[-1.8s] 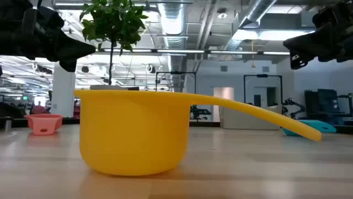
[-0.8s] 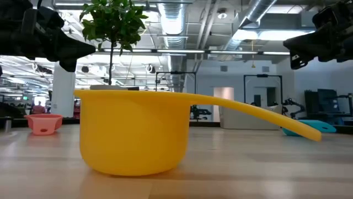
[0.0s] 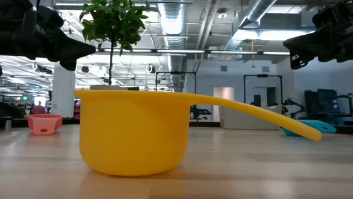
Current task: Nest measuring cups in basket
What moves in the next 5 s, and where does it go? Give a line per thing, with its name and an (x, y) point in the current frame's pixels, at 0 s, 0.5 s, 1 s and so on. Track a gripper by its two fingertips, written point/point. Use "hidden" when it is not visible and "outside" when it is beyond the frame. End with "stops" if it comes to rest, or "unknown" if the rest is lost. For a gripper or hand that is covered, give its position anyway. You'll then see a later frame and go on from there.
pinkish-red measuring cup: hidden hidden hidden hidden hidden hidden hidden (0, 91) (25, 86) (41, 82) (35, 92)
robot's left gripper: (95, 51)/(95, 51) (98, 54)/(98, 54) (96, 41)/(96, 41) (70, 43)/(70, 43) outside outside outside outside (63, 87)/(63, 87) (81, 78)/(79, 78) (77, 77)/(69, 76)
robot's right gripper: (287, 42)/(284, 44) (285, 40)/(282, 42) (280, 23)/(278, 27) (279, 19)/(277, 22) (280, 22)/(276, 30) (273, 29)/(266, 45) (270, 29)/(264, 44) (270, 25)/(266, 35) (260, 44)/(259, 50) (229, 38)/(229, 44) (196, 32)/(198, 39)

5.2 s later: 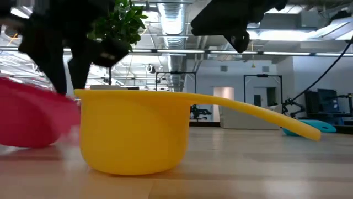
yellow measuring cup: (150, 128) (150, 128) (150, 128) (159, 115) (143, 67) (89, 38) (60, 68) (38, 93) (39, 101) (39, 109) (40, 112)
pinkish-red measuring cup: (23, 113) (25, 117) (25, 118) (25, 118) (25, 118) (26, 118) (26, 118) (27, 118) (32, 118) (36, 118) (37, 118)
robot's left gripper: (77, 97)/(63, 96) (85, 94)/(65, 95) (106, 48)/(95, 51) (83, 27)/(78, 25) (64, 37)/(61, 36) (62, 38)/(61, 38) (64, 37)/(64, 37) (59, 39)/(59, 39) (58, 40)/(57, 39) (71, 69)/(71, 69) (97, 90)/(97, 90)
robot's right gripper: (192, 24)/(193, 32) (176, 29)/(178, 44) (140, 59)/(152, 79) (151, 124)/(158, 128) (134, 70)/(135, 72) (87, 14)/(88, 15) (57, 28)/(58, 29) (43, 82)/(45, 82) (51, 80)/(62, 85) (111, 72)/(117, 82) (60, 53)/(69, 68)

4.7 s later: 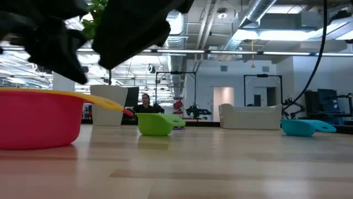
yellow measuring cup: (40, 112) (40, 112) (38, 112) (36, 112) (33, 112) (29, 112) (13, 112) (8, 112) (8, 112) (8, 112) (12, 111)
pinkish-red measuring cup: (37, 118) (37, 118) (36, 118) (33, 119) (30, 119) (26, 119) (10, 119) (4, 119) (4, 119) (4, 119) (9, 119)
green measuring cup: (158, 124) (158, 124) (158, 124) (158, 124) (158, 124) (158, 124) (158, 124) (158, 124) (156, 123) (142, 103) (130, 83)
robot's left gripper: (87, 83)/(87, 83) (104, 96)/(104, 96) (104, 126)/(104, 126) (111, 123)/(111, 123) (103, 122)/(103, 122) (99, 110)/(99, 110) (90, 92)/(90, 92) (59, 28)/(59, 28) (10, 28)/(10, 28) outside outside
robot's right gripper: (96, 54)/(103, 69) (45, 68)/(52, 79) (70, 103)/(74, 107) (106, 114)/(109, 114) (114, 109)/(116, 109) (159, 47)/(159, 47) (183, 65)/(185, 67) (162, 108)/(172, 113) (156, 119)/(165, 122) (157, 117)/(159, 118) (127, 77)/(129, 79)

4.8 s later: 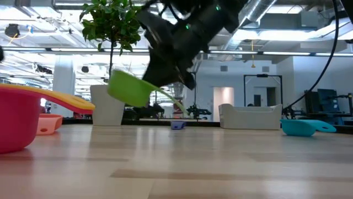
yellow measuring cup: (8, 112) (18, 111) (28, 111) (34, 111) stops
pinkish-red measuring cup: (4, 119) (15, 119) (26, 120) (32, 120) stops
green measuring cup: (134, 90) (124, 71) (115, 52) (98, 36) (79, 33) (72, 46) (65, 64) (51, 84) (42, 98) stops
robot's left gripper: outside outside outside (5, 109)/(5, 109) (6, 109)/(6, 109) (6, 110)/(6, 110) (6, 110)/(6, 110) (2, 111)/(2, 111) outside (54, 64)/(54, 64) (58, 70)/(58, 70)
robot's right gripper: (136, 91)/(137, 92) (123, 70)/(124, 71) (113, 54)/(115, 57) (112, 40)/(113, 42) (86, 48)/(88, 50) (89, 67)/(92, 70) (85, 65)/(96, 75) (77, 57)/(95, 75) (76, 56)/(90, 70) (150, 55)/(158, 61) (259, 92)/(263, 93)

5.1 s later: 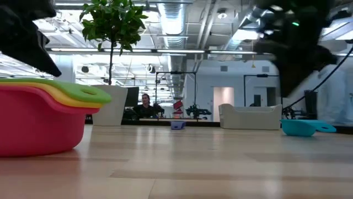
yellow measuring cup: (36, 111) (36, 111) (36, 111) (36, 111) (41, 110) (50, 109) (89, 75) (109, 55) (104, 75) (106, 77) (115, 66)
pinkish-red measuring cup: (35, 120) (35, 120) (35, 120) (35, 120) (40, 120) (47, 119) (84, 99) (96, 87) (93, 104) (94, 107) (106, 111)
green measuring cup: (41, 101) (41, 101) (41, 101) (41, 101) (46, 101) (54, 101) (90, 66) (109, 45) (106, 66) (108, 69) hidden
robot's left gripper: (60, 75)/(60, 75) (63, 80)/(62, 80) (74, 70)/(72, 70) (77, 71)/(75, 71) (77, 71)/(75, 71) (77, 71)/(75, 71) (76, 71)/(75, 71) (76, 64)/(73, 63) (77, 57)/(60, 60) (85, 71)/(61, 79) (80, 74)/(78, 75)
robot's right gripper: (281, 98)/(286, 98) (345, 106)/(351, 107) (257, 78)/(266, 90) (131, 59)/(143, 71) (70, 89)/(94, 99) (70, 104)/(84, 109) (96, 84)/(101, 86) (103, 81)/(105, 83) (101, 96)/(103, 97) stops

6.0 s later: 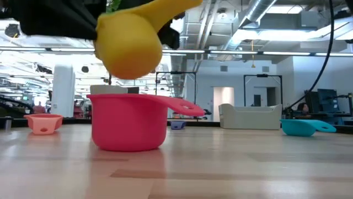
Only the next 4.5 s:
yellow measuring cup: (133, 39) (120, 86) hidden hidden hidden hidden hidden hidden hidden (124, 121)
pinkish-red measuring cup: (134, 120) (134, 120) (134, 120) (134, 120) (134, 120) (134, 120) (134, 120) (134, 120) (137, 120) (151, 122)
blue measuring cup: hidden hidden hidden hidden hidden (352, 124) (269, 83) (151, 41) (136, 51) (161, 86)
robot's left gripper: (101, 36)/(100, 36) (100, 91)/(100, 92) (105, 106)/(102, 108) (121, 82)/(114, 90) (114, 70)/(105, 77) (107, 67)/(96, 73) (106, 60)/(94, 67) stops
robot's right gripper: (109, 26)/(124, 52) (192, 65)/(199, 72) (272, 68)/(280, 75) outside outside outside (268, 56)/(268, 56) (177, 27)/(177, 27) (157, 49)/(157, 49) (157, 65)/(157, 67)

